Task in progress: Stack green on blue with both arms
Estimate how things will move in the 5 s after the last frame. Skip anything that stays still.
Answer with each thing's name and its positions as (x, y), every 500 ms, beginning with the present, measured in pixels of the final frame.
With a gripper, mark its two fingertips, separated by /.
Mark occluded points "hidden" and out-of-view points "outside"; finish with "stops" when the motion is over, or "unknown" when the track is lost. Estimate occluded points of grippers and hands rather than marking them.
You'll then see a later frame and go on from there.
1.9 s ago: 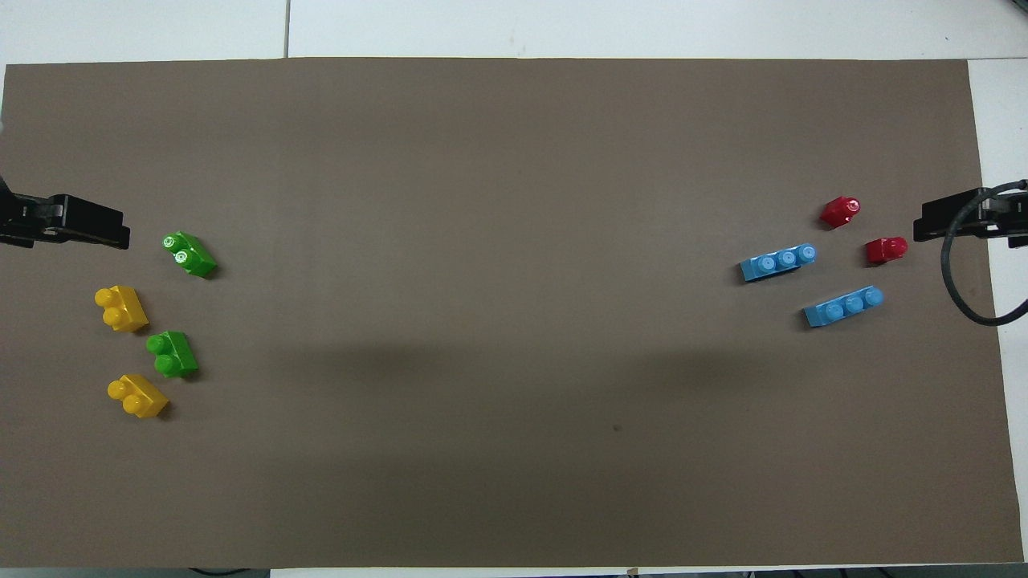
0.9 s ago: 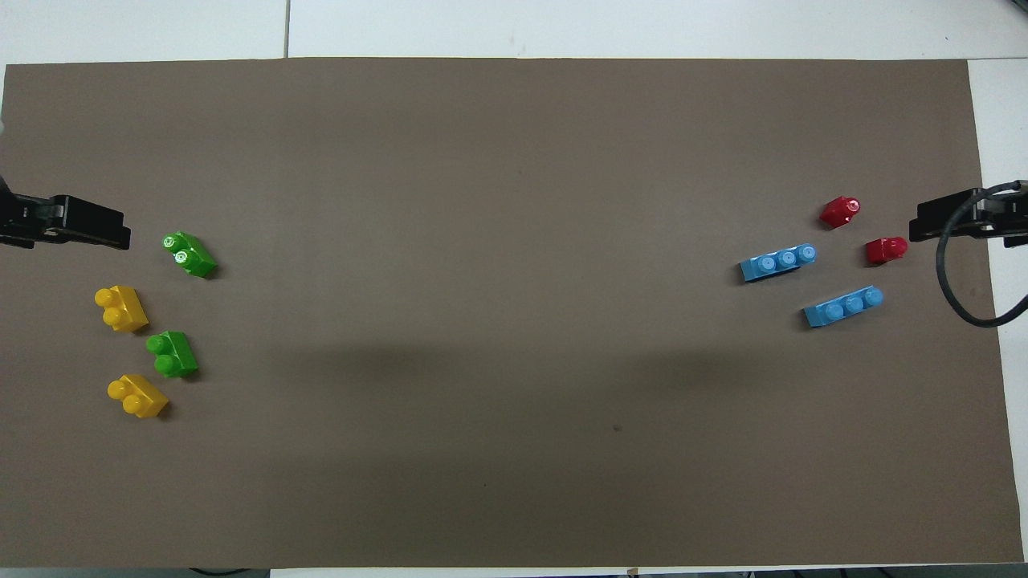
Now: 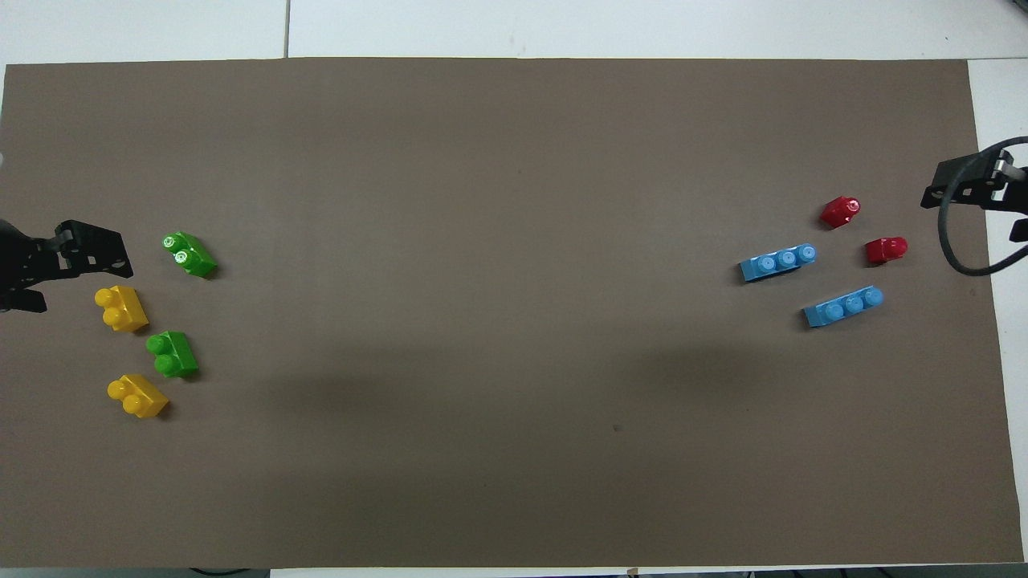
robot's left gripper: (121, 267)/(38, 299) (117, 256)/(56, 307) (141, 236)/(91, 286) (162, 220)/(118, 268) (155, 223)/(117, 272) (173, 221)/(140, 270) (181, 219)/(148, 266) (188, 220)/(156, 265) (193, 225)/(160, 265) (197, 222)/(164, 262) (196, 223)/(166, 259)
robot's right gripper: (1016, 228)/(932, 198) (936, 247)/(884, 186) (883, 247)/(853, 180) (857, 253)/(829, 192) (835, 259)/(808, 202) (830, 265)/(805, 211) (819, 271)/(795, 219) (811, 276)/(788, 224) (811, 275)/(792, 227) (807, 267)/(797, 242) (805, 264)/(797, 245)

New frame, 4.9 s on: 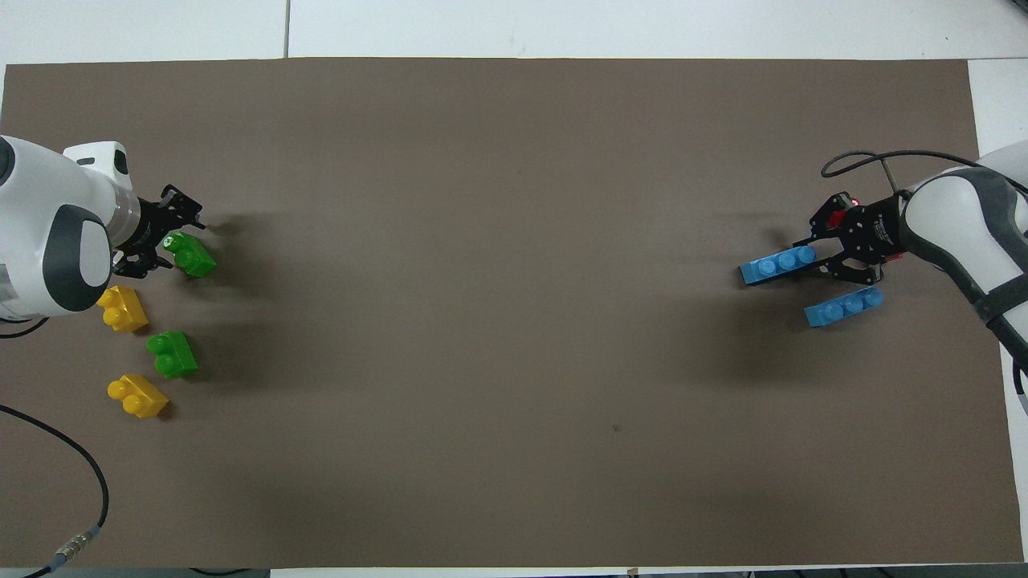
green two-stud brick: (190, 254) (192, 254) (202, 247) (217, 238) (270, 234) (364, 246) (434, 267) (478, 285) hidden hidden hidden
long blue brick: (777, 263) (760, 231) (716, 203) (639, 201) (577, 240) (544, 288) (542, 299) (547, 300) stops
robot's left gripper: (196, 223)/(166, 259) (190, 234)/(177, 250) (195, 231)/(182, 247) (203, 217)/(191, 236) (254, 216)/(250, 241) (350, 232)/(352, 257) (417, 258)/(419, 282) (462, 272)/(463, 295) (498, 282)/(500, 305) (512, 283)/(514, 305) (519, 282)/(521, 304)
robot's right gripper: (805, 264)/(797, 245) (783, 246)/(775, 226) (755, 207)/(750, 185) (661, 202)/(659, 178) (603, 253)/(601, 231) (567, 302)/(564, 281) (572, 311)/(571, 291) stops

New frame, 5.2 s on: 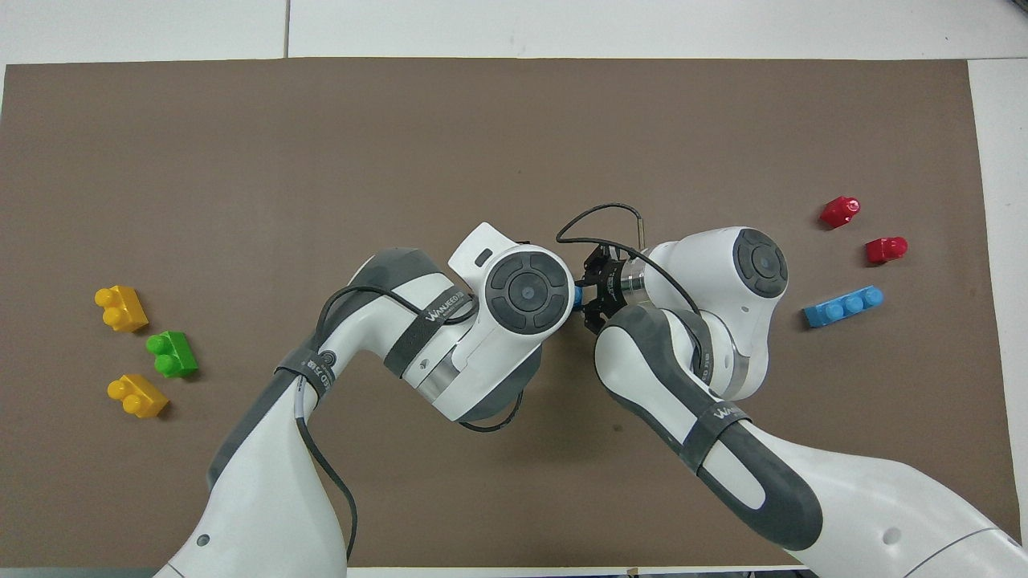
robot's left gripper: (521, 280)/(522, 302) (523, 275)/(525, 297) (525, 275)/(526, 297) (511, 250)/(511, 302) (489, 222)/(486, 281) (442, 196)/(429, 258) (383, 188)/(357, 250) (291, 192)/(246, 253) (182, 219)/(114, 269) (102, 262)/(16, 279) (113, 275)/(28, 285)
robot's right gripper: (577, 306)/(577, 285) (578, 304)/(577, 283) (577, 304)/(577, 283) (578, 303)/(578, 282) (588, 314)/(588, 268) (652, 297)/(646, 252) (740, 273)/(711, 222) (811, 246)/(757, 205) (870, 245)/(797, 225) (910, 238)/(831, 233) (957, 230)/(872, 227)

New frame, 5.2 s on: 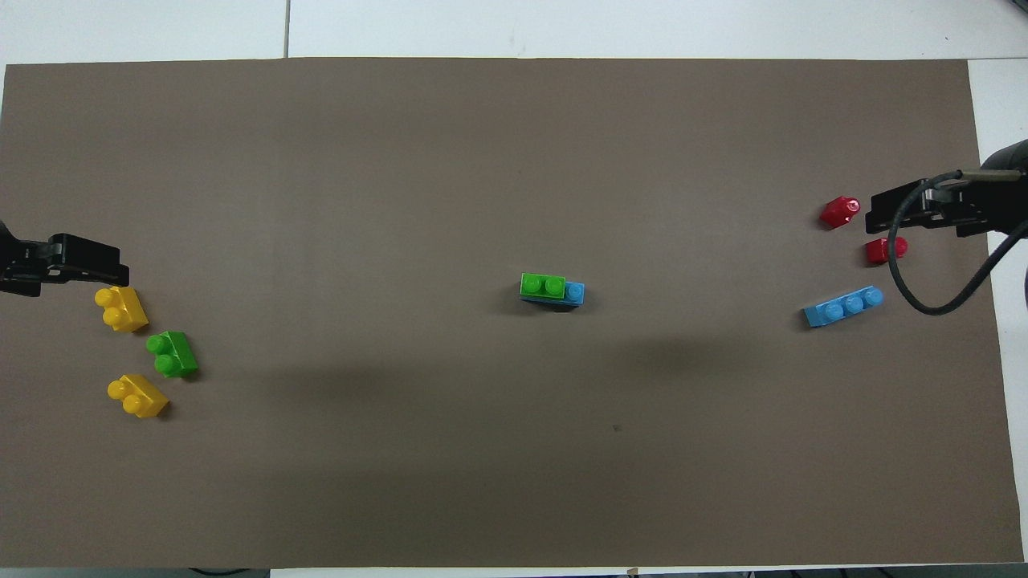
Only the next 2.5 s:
robot's right gripper: (959, 225)/(873, 223) (961, 222)/(875, 219) (948, 222)/(863, 221) (943, 220)/(857, 219) (946, 217)/(860, 217) (981, 220)/(891, 218)

